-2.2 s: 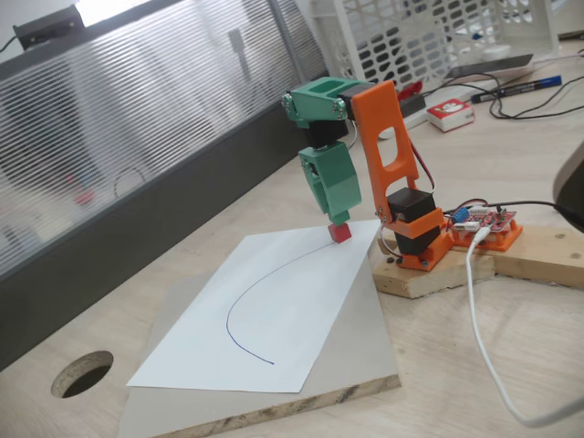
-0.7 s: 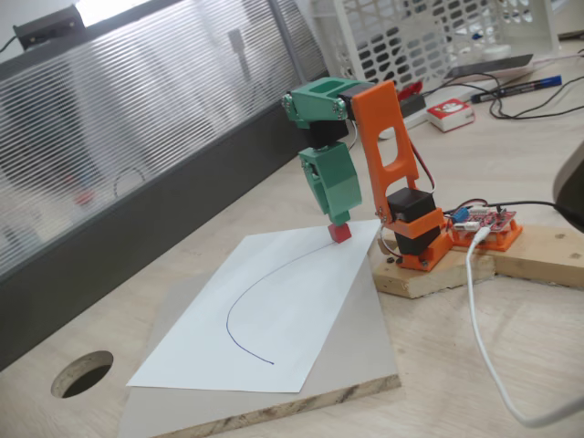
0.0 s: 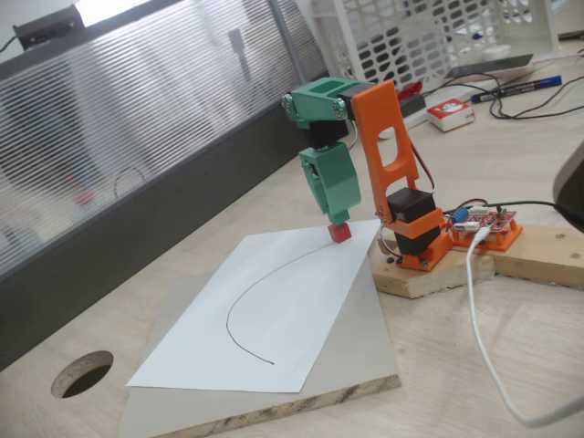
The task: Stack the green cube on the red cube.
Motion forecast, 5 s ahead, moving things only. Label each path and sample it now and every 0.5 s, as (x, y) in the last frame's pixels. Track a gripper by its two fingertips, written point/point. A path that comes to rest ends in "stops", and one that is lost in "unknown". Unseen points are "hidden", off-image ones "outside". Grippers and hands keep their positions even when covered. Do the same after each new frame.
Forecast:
green robot gripper: (346, 209)/(333, 209) (346, 208)/(333, 209) (346, 208)/(333, 209) (346, 208)/(333, 209) (350, 208)/(335, 209) (351, 208)/(335, 209) (345, 191)/(329, 191) (345, 186)/(332, 187) (345, 186)/(339, 187) (345, 187)/(340, 188) (352, 196)/(347, 197)

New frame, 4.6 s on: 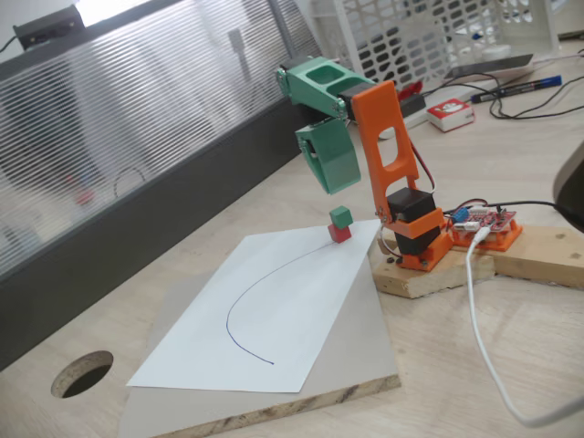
green robot gripper: (345, 187)/(340, 188) (354, 198)/(349, 199) (362, 209)/(357, 210) (370, 218)/(365, 220) (377, 226)/(372, 228) stops

